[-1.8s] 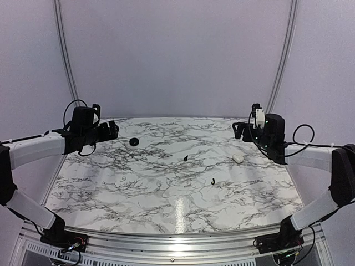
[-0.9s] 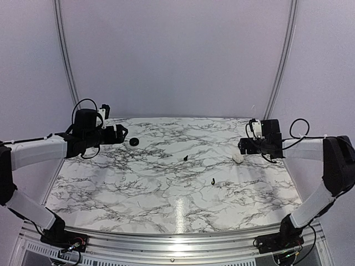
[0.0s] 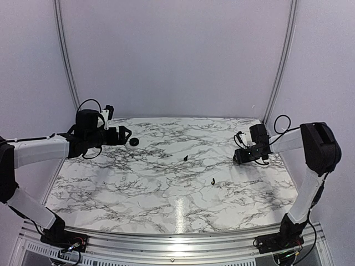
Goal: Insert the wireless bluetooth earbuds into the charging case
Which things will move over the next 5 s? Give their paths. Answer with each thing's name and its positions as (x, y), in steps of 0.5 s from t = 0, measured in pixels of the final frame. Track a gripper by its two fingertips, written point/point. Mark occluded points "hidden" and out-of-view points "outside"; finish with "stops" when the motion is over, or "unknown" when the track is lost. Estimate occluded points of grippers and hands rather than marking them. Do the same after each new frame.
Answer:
white charging case: (238, 158) (220, 157) (201, 164) (184, 176) (177, 190) (177, 195) (176, 186) (174, 174) (174, 168) stops
robot's left gripper: (113, 134)/(131, 133) (112, 135)/(129, 135) (146, 153)/(156, 169) (161, 166)/(164, 187) (169, 179)/(170, 198) (175, 192)/(174, 202) (174, 193)/(174, 200) (172, 172)/(173, 178) (173, 167)/(173, 173) (174, 166)/(174, 172) (176, 168)/(176, 174)
robot's right gripper: (234, 159)/(243, 157) (227, 157)/(234, 155) (193, 161)/(197, 159) (184, 175)/(185, 176) (179, 191)/(178, 191) (176, 198)/(174, 198) (177, 194)/(176, 194) (192, 175)/(189, 163) (184, 181)/(182, 170) (182, 178)/(180, 170) (179, 177)/(179, 172)

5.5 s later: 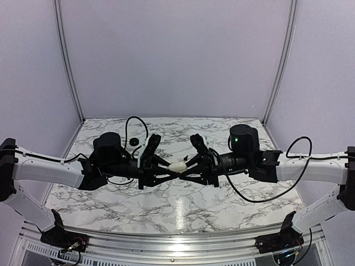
robot's left gripper: (177, 170)/(177, 175) (176, 167)/(176, 175) (175, 171)/(175, 175) (175, 170)/(175, 174) (175, 167)/(175, 172) (175, 165)/(175, 170) stops

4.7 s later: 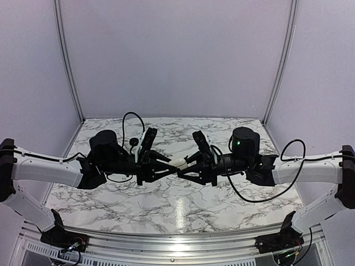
white charging case: (178, 165) (179, 165) (180, 168) (181, 167) (196, 160) (213, 148) (216, 147) (216, 149) (215, 149) (214, 151) (212, 152)
first white earbud: (187, 183) (187, 183) (187, 183) (187, 183) (187, 183) (187, 183) (187, 183) (185, 184) (156, 198) (146, 202) (146, 202)
robot's left gripper: (176, 165)/(176, 169) (175, 161)/(175, 169) (172, 159)/(174, 167) (164, 149)/(169, 156) (163, 153)/(169, 160) (184, 167)/(187, 173) (187, 180)/(190, 185) (188, 177)/(191, 183) (187, 181)/(190, 186) (172, 192)/(173, 195) (145, 198)/(147, 202)
robot's right gripper: (178, 174)/(178, 168) (179, 173)/(179, 169) (180, 176)/(180, 172) (182, 177)/(182, 172) (197, 169)/(197, 164) (213, 156)/(214, 152) (215, 155)/(216, 151) (215, 157)/(216, 154) (215, 157)/(215, 154) (213, 158)/(214, 155) (211, 160)/(212, 156)

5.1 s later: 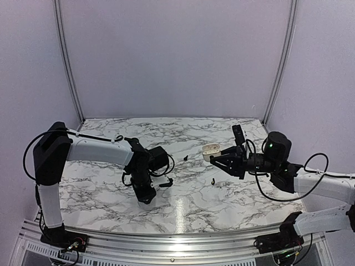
white charging case: (211, 152) (210, 153) (210, 154) (210, 154) (196, 161) (188, 158) (181, 159) (179, 162) (180, 162) (181, 159) (181, 159)
first white earbud: (146, 202) (146, 202) (146, 202) (150, 187) (156, 143) (163, 143) (168, 149) (170, 153) (171, 156) stops
robot's left gripper: (144, 197)/(147, 203) (144, 197)/(147, 202) (145, 198)/(146, 201) (148, 183)/(150, 186) (155, 142)/(157, 146) (164, 141)/(166, 146) (171, 149)/(171, 155) (172, 153)/(173, 158) (173, 157)/(173, 163) stops
robot's right gripper: (211, 160)/(212, 157) (210, 161)/(211, 158) (210, 161)/(211, 158) (210, 161)/(210, 157) (196, 169)/(196, 164) (188, 165)/(190, 159) (181, 169)/(181, 163) (179, 171)/(179, 165) (181, 168)/(180, 162) stops

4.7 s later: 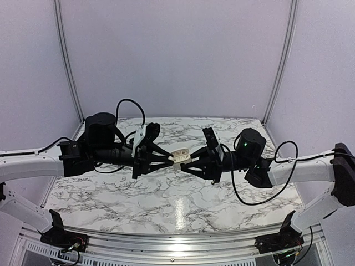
white charging case: (181, 158) (181, 159) (181, 160) (181, 162) (181, 163) (181, 164) (182, 163) (185, 161) (189, 160) stops
first white earbud: (171, 158) (173, 157) (176, 158) (176, 157) (176, 158) (175, 160) (177, 161) (181, 160) (185, 160) stops
robot's left gripper: (172, 158)/(173, 163) (174, 155)/(174, 161) (176, 157)/(176, 162) (176, 156)/(176, 160) (176, 158)/(177, 163) (175, 160)/(175, 165) (175, 160)/(175, 168) (166, 146)/(167, 156) (140, 150)/(147, 156) (123, 170)/(130, 175) (120, 172)/(127, 177)
robot's right gripper: (182, 167)/(181, 162) (181, 168)/(180, 163) (181, 169)/(180, 164) (181, 171)/(180, 166) (181, 173)/(180, 168) (182, 174)/(180, 169) (182, 172)/(180, 167) (185, 172)/(183, 166) (191, 168)/(190, 164) stops

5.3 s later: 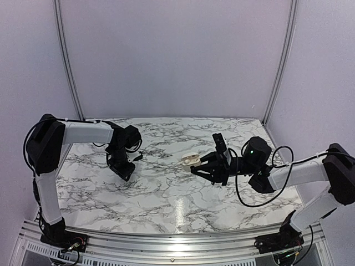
white charging case: (191, 161) (191, 161) (192, 160) (195, 154) (190, 152) (189, 146) (188, 142) stops
first white earbud: (187, 162) (187, 162) (188, 160) (191, 154) (186, 151) (185, 144) (185, 141) hidden hidden hidden hidden
second white earbud: hidden hidden hidden hidden (163, 134) (173, 134) (183, 136) (188, 137) (189, 137) (190, 137) hidden
robot's left gripper: (120, 175)/(126, 180) (121, 178)/(125, 181) (125, 176)/(128, 178) (137, 146)/(139, 148) (156, 135)/(158, 137) (172, 135)/(173, 137) (181, 138)/(183, 140) (186, 137)/(188, 139) (186, 137)/(189, 139) (187, 137)/(189, 140) (187, 135)/(190, 137)
robot's right gripper: (192, 169)/(191, 165) (192, 169)/(191, 165) (193, 167)/(192, 163) (195, 162)/(195, 157) (188, 159)/(189, 154) (186, 152)/(190, 148) (184, 148)/(188, 145) (183, 149)/(186, 145) (180, 149)/(183, 145) (180, 148)/(184, 144) (180, 145)/(184, 142)

